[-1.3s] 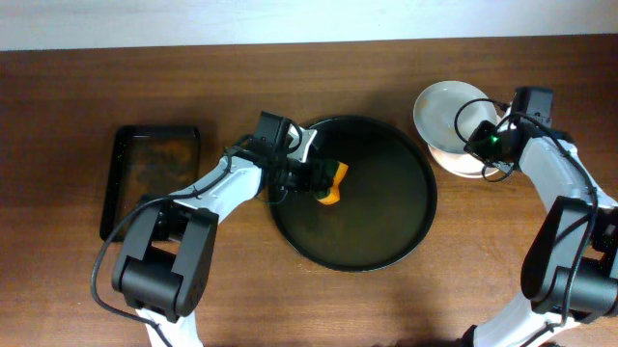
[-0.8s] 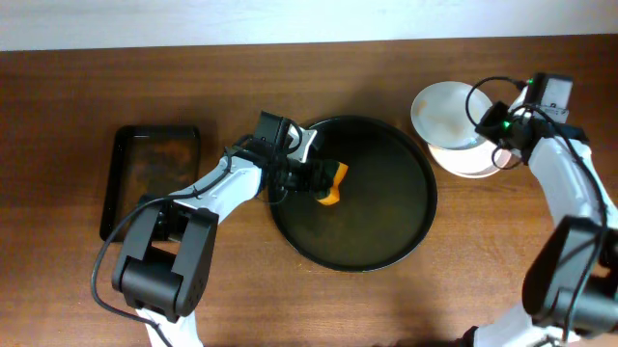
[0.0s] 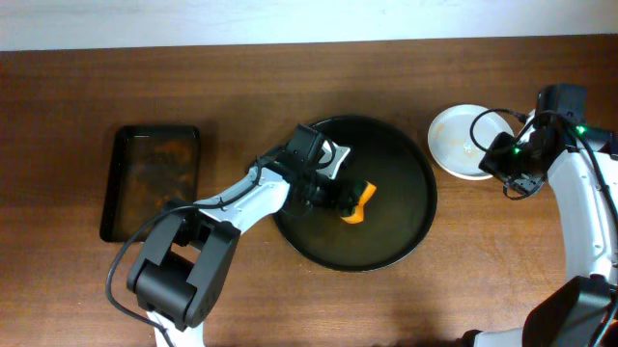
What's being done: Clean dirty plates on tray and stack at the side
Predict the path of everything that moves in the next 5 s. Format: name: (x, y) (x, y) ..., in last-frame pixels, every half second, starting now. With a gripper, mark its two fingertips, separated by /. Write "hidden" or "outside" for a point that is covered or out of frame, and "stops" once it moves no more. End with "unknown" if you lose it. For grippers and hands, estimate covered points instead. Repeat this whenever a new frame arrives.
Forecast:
orange and green sponge: (357, 201) (318, 189) (327, 192) (353, 213) hidden hidden hidden hidden (295, 135) (223, 139) (164, 160)
robot's left gripper: (357, 202)/(357, 202) (318, 188)/(318, 188) (334, 189)/(334, 189) (355, 215)/(355, 215) (322, 178)/(322, 178) (340, 209)/(340, 209) (301, 158)/(301, 158) (302, 141)/(302, 141) (309, 137)/(309, 137) (282, 153)/(282, 153) (161, 160)/(161, 160)
robot's right gripper: (481, 164)/(500, 176) (481, 171)/(496, 180) (481, 172)/(496, 181) (481, 172)/(496, 181) (481, 174)/(496, 182) stops

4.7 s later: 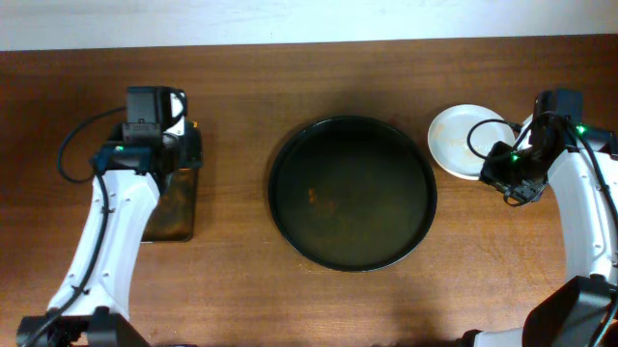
orange and green sponge: (189, 141) (152, 169) hidden (148, 172) stops
robot's left gripper: (187, 145)/(187, 145) (131, 169)/(176, 162) (187, 206)/(235, 201) (158, 232)/(213, 230) (156, 236)/(212, 234) (157, 237)/(212, 234) (157, 237)/(212, 234) (157, 237)/(212, 235) (160, 216)/(212, 216) (175, 216)/(227, 224) (175, 216)/(227, 224)
robot's right gripper: (480, 178)/(495, 186) (480, 179)/(495, 187) (450, 191)/(488, 201) (465, 196)/(519, 204) (454, 196)/(504, 204) (445, 197)/(502, 189) (424, 217)/(474, 208) stops

